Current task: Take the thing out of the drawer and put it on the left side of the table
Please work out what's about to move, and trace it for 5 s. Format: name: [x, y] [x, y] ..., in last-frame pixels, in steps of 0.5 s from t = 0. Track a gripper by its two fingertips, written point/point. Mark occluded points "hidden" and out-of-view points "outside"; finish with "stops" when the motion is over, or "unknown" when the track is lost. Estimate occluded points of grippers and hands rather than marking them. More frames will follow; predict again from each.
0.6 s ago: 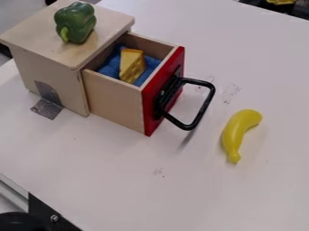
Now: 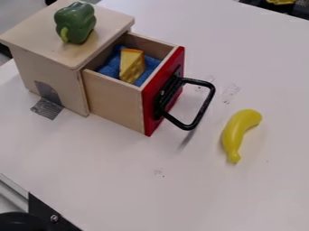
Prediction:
yellow cheese wedge: [132, 66] [132, 66] [132, 66] [131, 67] [130, 68] [129, 68] [132, 69] [141, 52] [155, 24] [110, 79] [90, 141]
black robot gripper: outside outside [125, 46]/[157, 55] [120, 55]/[153, 65] [116, 64]/[147, 76] [114, 64]/[143, 80] [110, 68]/[131, 85] [118, 55]/[130, 66] [128, 32]/[135, 36] [76, 89]/[82, 95] [55, 155]/[61, 163]

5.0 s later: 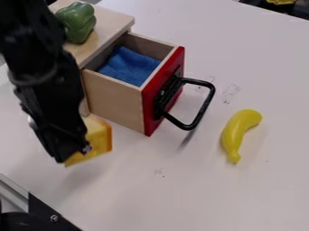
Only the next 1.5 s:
yellow cheese wedge: [90, 141] [92, 145] [95, 149] [97, 153]
black robot gripper: [55, 155]/[61, 163] [55, 150]/[67, 161] [55, 145]/[74, 158] [55, 141]/[79, 156]

